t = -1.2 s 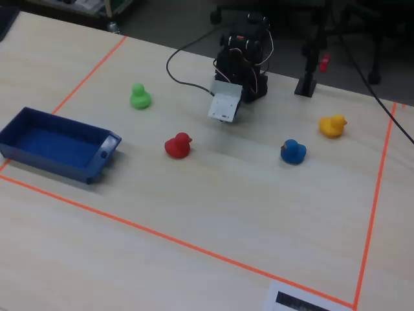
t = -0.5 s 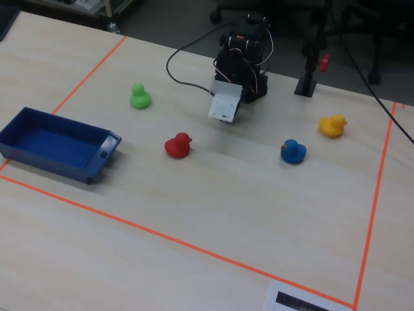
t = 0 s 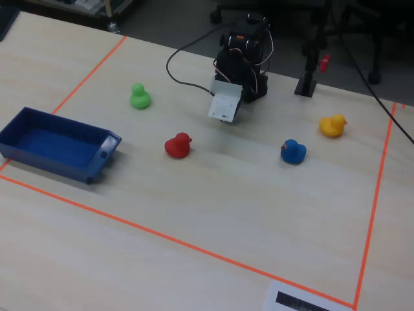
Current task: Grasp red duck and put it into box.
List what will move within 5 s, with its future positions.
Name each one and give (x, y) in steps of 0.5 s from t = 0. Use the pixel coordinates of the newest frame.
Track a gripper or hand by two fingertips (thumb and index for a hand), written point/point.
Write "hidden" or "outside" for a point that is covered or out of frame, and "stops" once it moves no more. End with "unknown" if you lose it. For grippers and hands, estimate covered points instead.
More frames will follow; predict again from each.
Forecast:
red rubber duck: (178, 146) (178, 146) (178, 146) (178, 146) (178, 146) (178, 146) (178, 146) (178, 146) (170, 144) (164, 141) (124, 132)
gripper: (224, 123)/(224, 123) (224, 123)/(224, 123) (224, 123)/(224, 123) (224, 123)/(224, 123) (196, 127)/(196, 127) (154, 129)/(171, 140) (161, 133)/(178, 146) (168, 136)/(186, 149) (166, 140)/(174, 147) (162, 137)/(165, 140) (145, 124)/(147, 126)

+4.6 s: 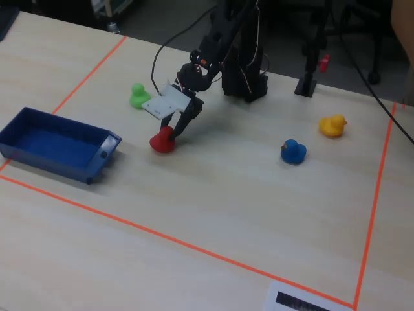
red rubber duck: (163, 141) (114, 130) (65, 119) (50, 133) (55, 149) (60, 152) stops
human hand on the left: outside outside outside outside outside outside (44, 5)/(36, 5) (49, 11)/(41, 12) (62, 11)/(54, 14) outside outside
gripper: (161, 137)/(164, 139) (136, 120)/(138, 122) (63, 112)/(64, 114) (50, 131)/(50, 134) (47, 135)/(48, 140) (48, 124)/(47, 130) (132, 114)/(132, 115) (226, 120)/(226, 120) stops

